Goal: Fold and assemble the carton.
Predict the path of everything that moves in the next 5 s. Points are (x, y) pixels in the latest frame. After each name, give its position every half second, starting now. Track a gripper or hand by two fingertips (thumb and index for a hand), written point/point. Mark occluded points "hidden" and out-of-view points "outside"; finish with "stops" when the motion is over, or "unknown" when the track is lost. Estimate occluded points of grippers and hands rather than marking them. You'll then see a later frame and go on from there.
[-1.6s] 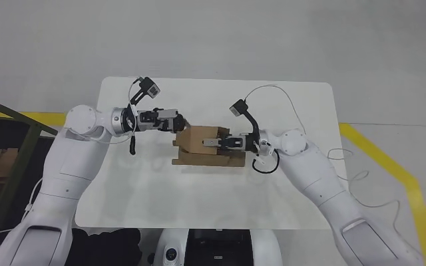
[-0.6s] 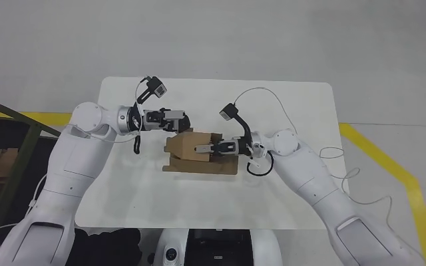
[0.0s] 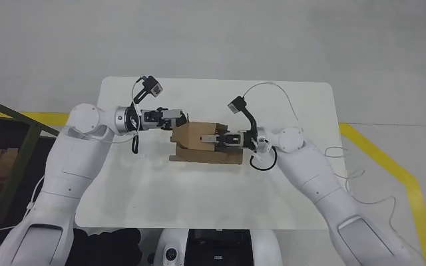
brown cardboard carton: (204, 143) (208, 137) (211, 130) (212, 126) (213, 124) (214, 126) (215, 130) (210, 137) (207, 141) stops
robot's left gripper: (187, 123)/(181, 113) (189, 131)/(183, 123) (194, 140)/(187, 132) (198, 140)/(193, 132) (198, 138)/(195, 129) (198, 140)/(195, 131) (178, 126)/(167, 109) (181, 126)/(177, 111) (187, 132)/(175, 116) (190, 134)/(178, 119) (190, 134)/(179, 118)
robot's right gripper: (200, 138)/(200, 138) (208, 125)/(208, 125) (210, 119)/(210, 119) (208, 120)/(208, 121) (205, 125)/(205, 125) (207, 123)/(207, 123) (214, 127)/(214, 127) (207, 141)/(207, 141) (203, 143)/(203, 143) (199, 145)/(199, 145) (197, 147)/(197, 147)

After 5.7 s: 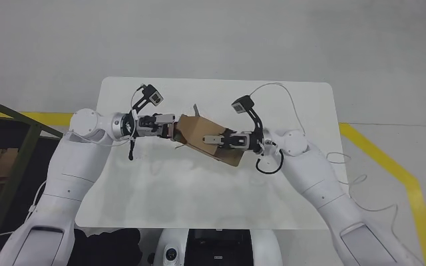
brown cardboard carton: (208, 139) (216, 137) (226, 137) (227, 137) (231, 137) (235, 137) (234, 135) (232, 135) (228, 138) (223, 142) (221, 145)
robot's left gripper: (185, 133)/(173, 118) (179, 120)/(168, 116) (174, 116)/(174, 128) (173, 117)/(174, 128) (173, 107)/(175, 132) (181, 108)/(189, 145) (182, 119)/(186, 163) (189, 128)/(191, 172) (197, 140)/(194, 187) (203, 144)/(195, 192) (203, 140)/(195, 190)
robot's right gripper: (203, 139)/(203, 139) (210, 135)/(209, 135) (220, 138)/(220, 138) (223, 133)/(223, 133) (225, 139)/(225, 139) (229, 134)/(228, 134) (228, 131)/(228, 131) (225, 130)/(225, 130) (221, 134)/(221, 135) (217, 141)/(217, 142) (214, 145)/(214, 145)

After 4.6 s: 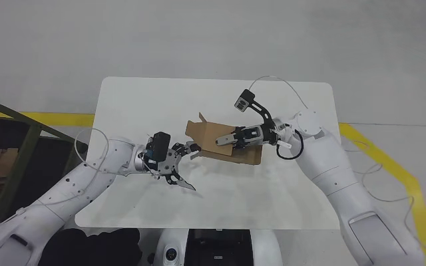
brown cardboard carton: (222, 143) (221, 145) (219, 146) (219, 147) (219, 147) (217, 148) stops
robot's left gripper: (203, 143)/(195, 192) (202, 138)/(195, 187) (208, 142)/(201, 186) (199, 135)/(196, 172) (196, 135)/(195, 158) (193, 125)/(192, 162) (192, 120)/(192, 164) (194, 119)/(195, 158) (192, 117)/(193, 151) (193, 117)/(193, 150) (198, 119)/(197, 153)
robot's right gripper: (216, 142)/(216, 142) (214, 146)/(213, 146) (213, 147)/(213, 147) (214, 147)/(214, 148) (214, 148)/(214, 148) (212, 150)/(212, 150) (211, 149)/(210, 150) stops

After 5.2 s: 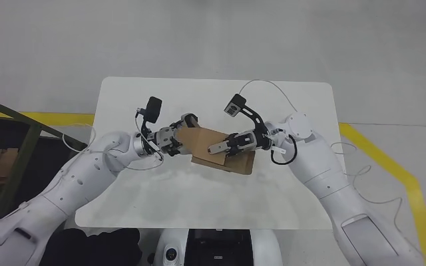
brown cardboard carton: (215, 150) (212, 158) (208, 164) (211, 158) (212, 156) (210, 157) (211, 156) stops
yellow broom: hidden (304, 3) (360, 31) (413, 63) (423, 63) hidden hidden hidden hidden hidden hidden
clear and pink plastic bag: hidden hidden (350, 33) (339, 54) hidden hidden hidden hidden hidden hidden hidden
blue-gloved hand: outside outside (350, 12)/(343, 17) (359, 37)/(351, 41) outside outside outside outside outside outside outside
robot's left gripper: (197, 118)/(197, 152) (179, 103)/(182, 132) (184, 106)/(187, 130) (191, 111)/(193, 133) (189, 118)/(189, 141) (191, 122)/(191, 146) (189, 117)/(189, 142) (173, 109)/(170, 130) (173, 120)/(173, 141) (173, 119)/(178, 138) (178, 122)/(185, 143)
robot's right gripper: (208, 151)/(208, 151) (206, 160)/(206, 160) (200, 170)/(200, 170) (205, 159)/(205, 159) (205, 157)/(205, 157) (202, 159)/(202, 159) (203, 158)/(202, 158) (204, 151)/(204, 151) (202, 151)/(202, 151) (201, 154)/(201, 154) (198, 155)/(198, 155)

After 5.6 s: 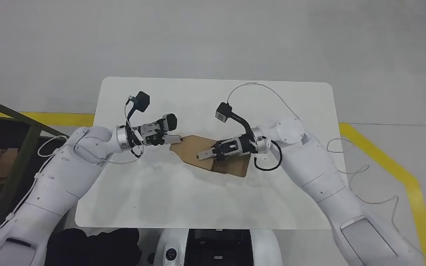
brown cardboard carton: (210, 155) (212, 156) (214, 156) (214, 157) (213, 158) (213, 159) (212, 159) (215, 157) (214, 158) (216, 161) (218, 163)
robot's left gripper: (176, 120)/(182, 140) (179, 122)/(183, 141) (182, 127)/(185, 149) (188, 132)/(189, 154) (191, 135)/(188, 153) (194, 136)/(190, 153) (196, 136)/(192, 155) (183, 126)/(180, 145) (191, 135)/(190, 157) (195, 133)/(194, 156) (179, 121)/(178, 144)

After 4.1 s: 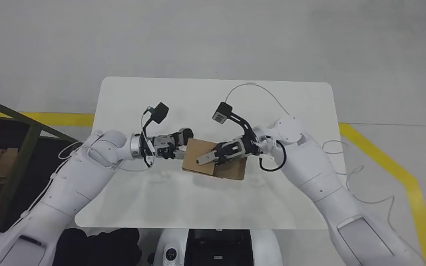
brown cardboard carton: (214, 159) (216, 161) (219, 164) (223, 165) (224, 160) stops
robot's left gripper: (193, 135)/(192, 157) (193, 132)/(192, 154) (180, 120)/(179, 145) (170, 108)/(177, 143) (170, 121)/(178, 158) (169, 125)/(176, 163) (176, 133)/(181, 172) (193, 141)/(197, 179) (205, 142)/(208, 178) stops
robot's right gripper: (197, 162)/(197, 162) (196, 162)/(196, 162) (200, 169)/(200, 169) (206, 169)/(206, 169) (206, 161)/(206, 161) (207, 153)/(213, 160) (213, 144)/(220, 158) (215, 145)/(217, 158) (217, 144)/(215, 159) (220, 142)/(216, 159) (217, 141)/(215, 159)

